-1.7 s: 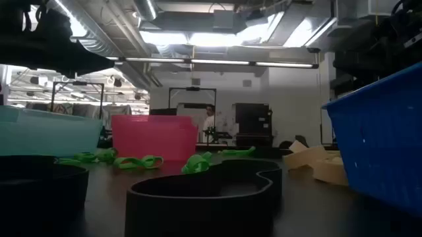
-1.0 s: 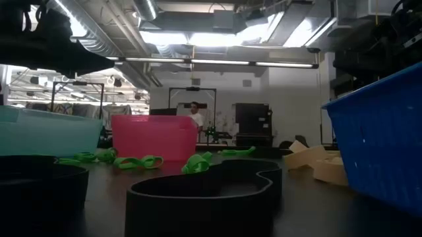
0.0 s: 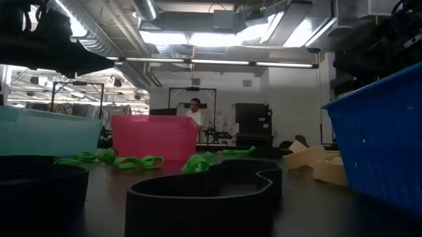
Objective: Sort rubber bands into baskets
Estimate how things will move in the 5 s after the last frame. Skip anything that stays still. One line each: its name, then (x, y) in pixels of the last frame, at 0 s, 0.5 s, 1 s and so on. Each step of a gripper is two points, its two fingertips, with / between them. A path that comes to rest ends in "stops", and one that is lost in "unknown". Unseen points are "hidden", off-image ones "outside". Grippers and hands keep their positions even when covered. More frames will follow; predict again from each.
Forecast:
left black gripper: (113, 65)/(115, 63) (113, 65)/(115, 63) (113, 65)/(115, 63) (113, 62)/(115, 59) (113, 53)/(114, 49) (121, 26)/(122, 22) (144, 4)/(148, 1) (105, 43)/(137, 36) (57, 101)/(102, 106) (35, 164)/(78, 158) (44, 182)/(64, 176)

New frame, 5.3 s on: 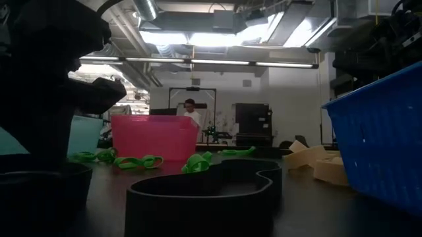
wide black rubber band: (41, 188) (69, 126) (117, 91) (156, 69) (157, 98) (157, 116) hidden hidden hidden hidden hidden
left black gripper: (51, 182)/(59, 180) (107, 71)/(113, 68) (138, 51)/(144, 48) (163, 43)/(168, 39) (162, 83)/(166, 79) (164, 90)/(168, 86) (171, 47)/(175, 43) (151, 80)/(157, 76) (139, 130)/(152, 127) (139, 140)/(152, 137) (146, 152)/(156, 148)

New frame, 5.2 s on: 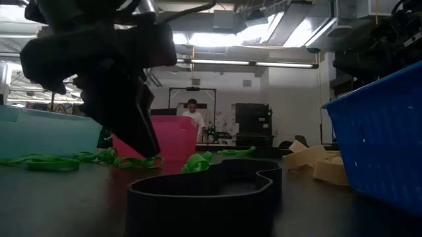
green rubber band: (138, 163) (147, 153) (162, 138) (243, 46) hidden (389, 50) (388, 73) (402, 129) (403, 154) (400, 169) (398, 184)
left black gripper: (149, 159)/(158, 153) (154, 151)/(161, 148) (172, 124)/(178, 121) (245, 36)/(250, 35) outside (400, 24)/(404, 20) (403, 61)/(408, 57) (407, 80)/(417, 72) (348, 96)/(360, 88) (274, 112)/(287, 106) (200, 129)/(214, 124)

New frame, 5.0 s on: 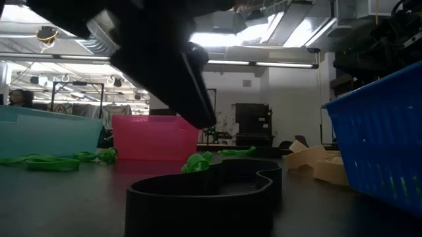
green rubber band: (196, 165) (197, 165) (198, 164) (199, 164) (205, 162) (211, 160) (230, 139) (244, 124) hidden (389, 32) (400, 133)
left black gripper: (200, 129)/(214, 124) (198, 145)/(215, 140) (195, 161)/(216, 156) (193, 176)/(217, 172) (199, 168)/(216, 165) (206, 160)/(216, 158) (230, 127)/(238, 124) (247, 103)/(255, 99) outside (376, 14)/(380, 11) (398, 48)/(411, 36)

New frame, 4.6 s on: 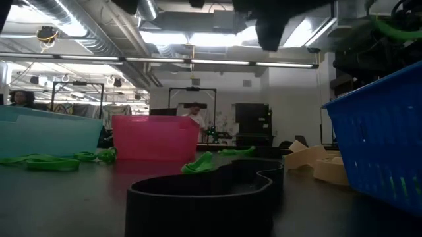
green rubber band: (389, 32) (402, 158) (401, 179) stops
wide black rubber band: (205, 200) (205, 200) (205, 200) (205, 200) (205, 200) (205, 200) (205, 200) (205, 200) (206, 198) (205, 146) (189, 41)
left black gripper: (376, 14)/(380, 11) (404, 56)/(419, 43) (346, 8)/(356, 1) (292, 46)/(305, 32) (237, 85)/(253, 63) (198, 126)/(218, 102) (216, 169)/(238, 157) (219, 188)/(239, 180) (219, 189)/(233, 183) (205, 115)/(215, 111) (193, 12)/(200, 9)

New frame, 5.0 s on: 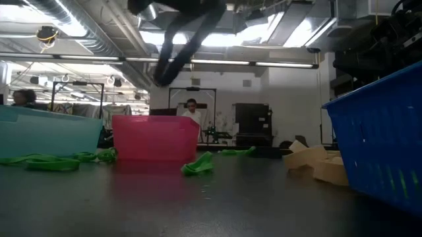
wide black rubber band: (189, 41) (186, 58) hidden hidden hidden hidden hidden hidden hidden hidden hidden
wide black rubber band: hidden hidden hidden hidden hidden hidden hidden hidden (7, 161) (65, 117) (160, 61)
left black gripper: (193, 12)/(200, 9) (184, 30)/(191, 27) (176, 47)/(183, 42) (167, 64)/(175, 58) outside outside outside outside outside (112, 41)/(121, 37) (178, 17)/(185, 14)

